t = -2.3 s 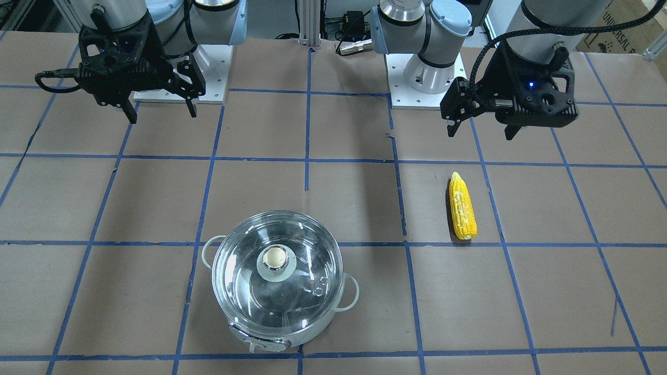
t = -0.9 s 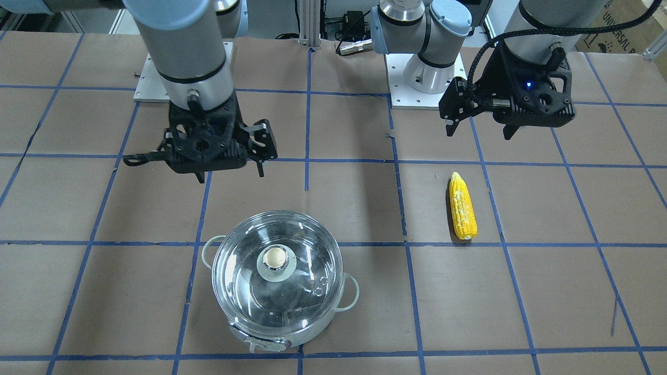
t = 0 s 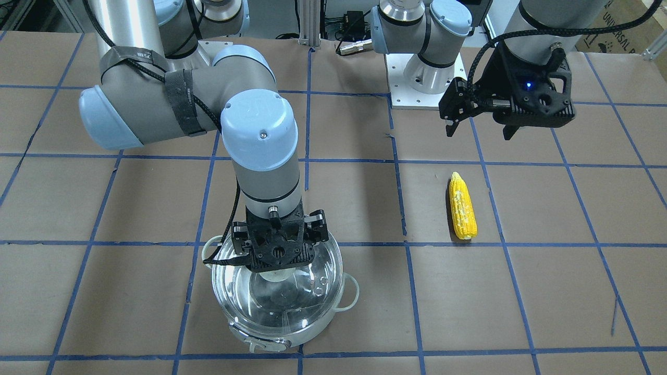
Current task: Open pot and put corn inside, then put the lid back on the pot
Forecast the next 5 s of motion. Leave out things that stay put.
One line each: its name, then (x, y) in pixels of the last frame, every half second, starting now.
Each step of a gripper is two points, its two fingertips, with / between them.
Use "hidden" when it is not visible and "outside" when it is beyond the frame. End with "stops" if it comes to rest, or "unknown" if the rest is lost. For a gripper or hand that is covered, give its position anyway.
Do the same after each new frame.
glass pot lid: (276, 271) (278, 272) (279, 272) (280, 273) (280, 273) (278, 273) (277, 273) (271, 271) (224, 247) (176, 226) (109, 232)
robot's left gripper: (503, 136)/(450, 133) (503, 136)/(450, 133) (503, 136)/(450, 134) (503, 137)/(450, 134) (503, 136)/(450, 133) (502, 140)/(450, 137) (503, 141)/(451, 138) (503, 140)/(452, 137) (507, 141)/(455, 139) (508, 177)/(463, 174) (498, 198)/(460, 192)
robot's right gripper: (307, 252)/(260, 259) (305, 256)/(261, 262) (302, 256)/(260, 262) (294, 259)/(267, 263) (294, 260)/(266, 264) (297, 262)/(257, 268) (294, 268)/(255, 274) (287, 271)/(261, 274) (279, 255)/(251, 259) (185, 217)/(148, 223) (56, 206)/(18, 210)

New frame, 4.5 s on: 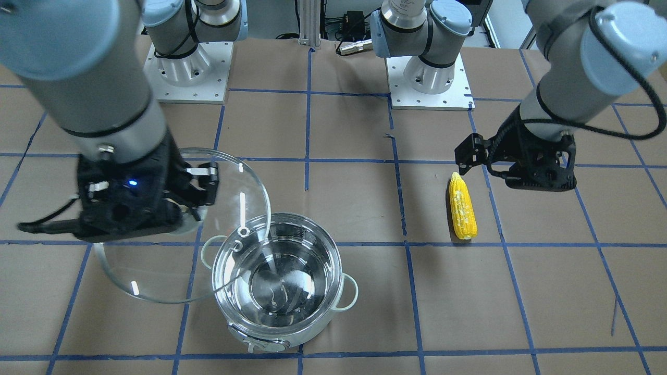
glass pot lid: (181, 225) (114, 232) (47, 239) (24, 247) (21, 255) (19, 260) (20, 261) (21, 262) (39, 263) (102, 260) (165, 258)
yellow corn cob: (462, 206) (462, 206) (462, 206) (457, 209) (451, 214) (429, 222) (354, 253) (279, 286) (278, 288) (283, 286) (287, 284)
robot's left gripper: (508, 174)/(462, 171) (499, 197)/(461, 191) (484, 210)/(450, 205) (482, 216)/(453, 212) (471, 219)/(455, 216) (434, 232)/(421, 230) (359, 259)/(344, 258) (291, 280)/(277, 280) (306, 278)/(272, 278) (384, 261)/(334, 256) (466, 178)/(419, 170)
robot's right gripper: (198, 220)/(162, 225) (62, 205)/(23, 209) (28, 226)/outside (20, 244)/outside (16, 254)/outside (18, 255)/outside (18, 255)/outside (20, 255)/outside (26, 258)/outside (35, 259)/outside (153, 259)/(118, 258)

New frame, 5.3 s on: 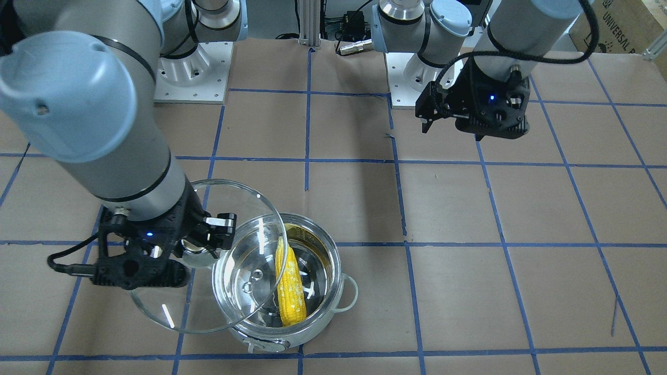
glass pot lid: (206, 256) (260, 259) (273, 266) (276, 270) stops
robot's left gripper: (474, 137)/(426, 130) (477, 124)/(427, 119) (490, 121)/(439, 119) stops
robot's right gripper: (213, 255)/(180, 254) (276, 256)/(247, 256) (285, 265)/(258, 265) (288, 269)/(261, 268) (290, 275)/(264, 275) (288, 277)/(262, 277) (287, 273)/(261, 273) (288, 276)/(261, 276) (295, 282)/(243, 282) (275, 281)/(220, 283) (218, 237)/(153, 241)

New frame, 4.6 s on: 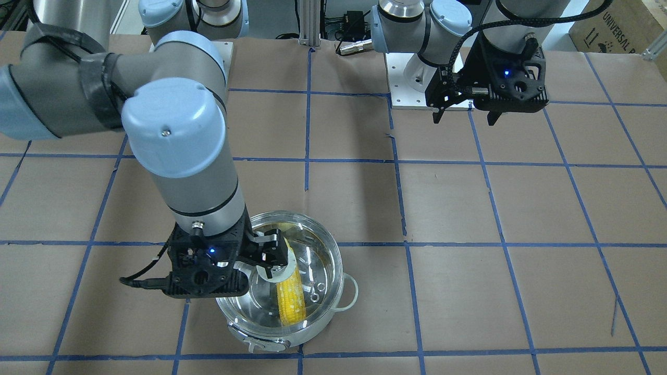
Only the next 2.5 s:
robot's right gripper: (267, 277)/(210, 279) (207, 223)/(141, 229) (198, 154)/(139, 161) (195, 114)/(140, 118) (178, 125)/(120, 128) (186, 126)/(128, 129)

